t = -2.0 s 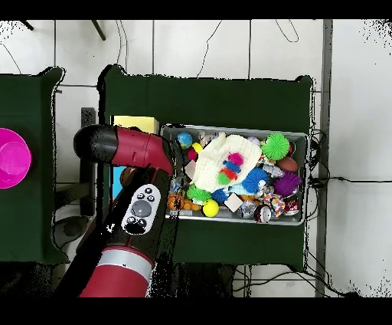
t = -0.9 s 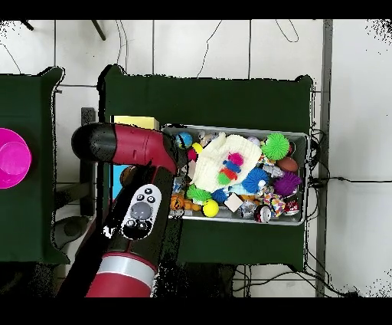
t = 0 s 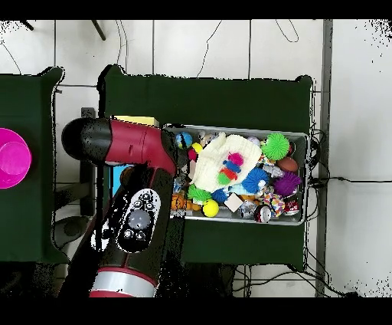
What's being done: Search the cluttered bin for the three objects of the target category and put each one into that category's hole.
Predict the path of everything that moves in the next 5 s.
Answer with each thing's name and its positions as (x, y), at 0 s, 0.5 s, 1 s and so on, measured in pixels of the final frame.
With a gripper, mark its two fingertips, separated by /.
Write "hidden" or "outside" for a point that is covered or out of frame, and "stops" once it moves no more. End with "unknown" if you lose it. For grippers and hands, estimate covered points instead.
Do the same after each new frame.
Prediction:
gripper: (136, 141)/(136, 141) (147, 136)/(147, 136) (179, 132)/(179, 132) (217, 143)/(217, 143) (239, 156)/(239, 156) (250, 156)/(250, 156) (258, 155)/(258, 155) (266, 157)/(266, 157) (268, 158)/(268, 158) (264, 159)/(267, 158) (258, 158)/(270, 157)

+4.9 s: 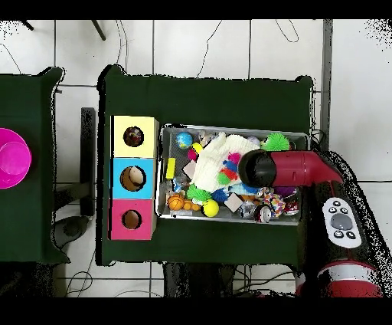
gripper: (258, 158)/(270, 157) (256, 157)/(268, 155) (259, 154)/(272, 152) (261, 153)/(274, 151) (268, 160)/(280, 157) (277, 170)/(289, 167) (282, 176)/(294, 174) (278, 181)/(289, 179) (268, 180)/(279, 179) (266, 176)/(278, 176) (265, 172)/(276, 172)

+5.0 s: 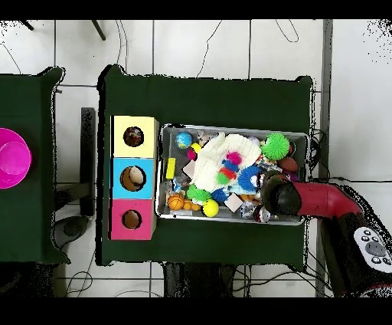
multicolored crumpled paper ball: (265, 161) (263, 160) (262, 158) (262, 157) (262, 157) (262, 157) stops
gripper: (265, 172)/(276, 172) (263, 166)/(274, 165) (262, 163)/(274, 163) (260, 158)/(272, 158) (261, 159)/(273, 159) (268, 159)/(268, 159) (265, 156)/(265, 156) (262, 152)/(262, 152) (254, 148)/(254, 148) (244, 147)/(244, 147) (246, 148)/(246, 148)

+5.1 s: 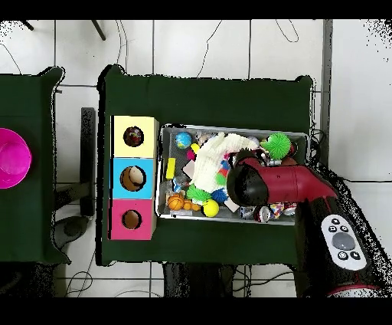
multicolored crumpled paper ball: (261, 154) (261, 154) (261, 154) (261, 154) (261, 154) (260, 155) (258, 156) (255, 157) (251, 156) (250, 154) (248, 153)
cream knitted cloth: (222, 161) (222, 161) (222, 161) (222, 161) (222, 161) (221, 161) (220, 161) (217, 162) (215, 162) stops
rainbow spiky caterpillar toy: (228, 169) (228, 169) (228, 169) (228, 169) (228, 169) (228, 169) (226, 169) (223, 169) stops
gripper: (249, 149)/(249, 149) (253, 156)/(262, 155) (259, 161)/(271, 159) (260, 156)/(271, 151) (266, 157)/(277, 152) (261, 167)/(271, 162) (259, 163)/(269, 158) (256, 162)/(266, 158) (251, 158)/(262, 154) (248, 153)/(258, 149) (251, 149)/(251, 149)

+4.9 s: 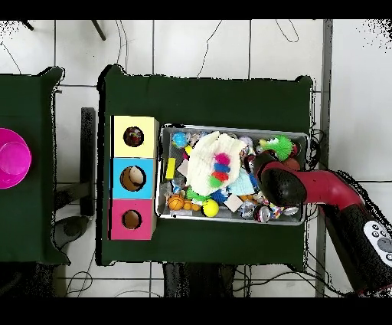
multicolored crumpled paper ball: (248, 153) (247, 154) (236, 152) (226, 152) (218, 149) (190, 149) (160, 152) (149, 153) (145, 149) (134, 147) (121, 145)
pink plastic bowl: (5, 158) (5, 158) (5, 158) (5, 158) (5, 158) (5, 158) (5, 162) (6, 166) (8, 167) (10, 166) (10, 163)
gripper: (252, 150)/(252, 150) (250, 149)/(250, 149) (242, 148)/(242, 148) (234, 148)/(234, 148) (235, 147)/(235, 147) (210, 143)/(210, 143) (171, 149)/(171, 149) (163, 148)/(163, 148) (161, 146)/(161, 146) (147, 141)/(147, 141) (132, 141)/(132, 141)

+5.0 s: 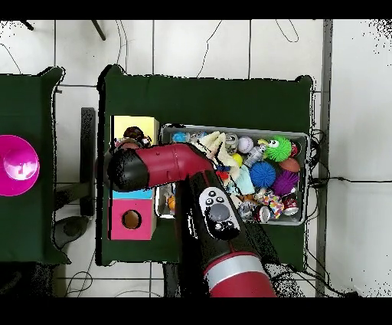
multicolored crumpled paper ball: (121, 147) (119, 135) (124, 128) (133, 127) (139, 127) (142, 126) (142, 127) (138, 130) (134, 134) stops
pink plastic bowl: (11, 165) (3, 143) hidden hidden hidden hidden hidden hidden hidden hidden hidden
gripper: (135, 142)/(135, 142) (130, 134)/(130, 134) (136, 123)/(136, 123) (147, 124)/(147, 124) (152, 124)/(152, 124) (156, 125)/(156, 125) (156, 125)/(156, 125) (154, 126)/(154, 126) (147, 128)/(147, 128) (142, 139)/(142, 139) (141, 141)/(141, 141)

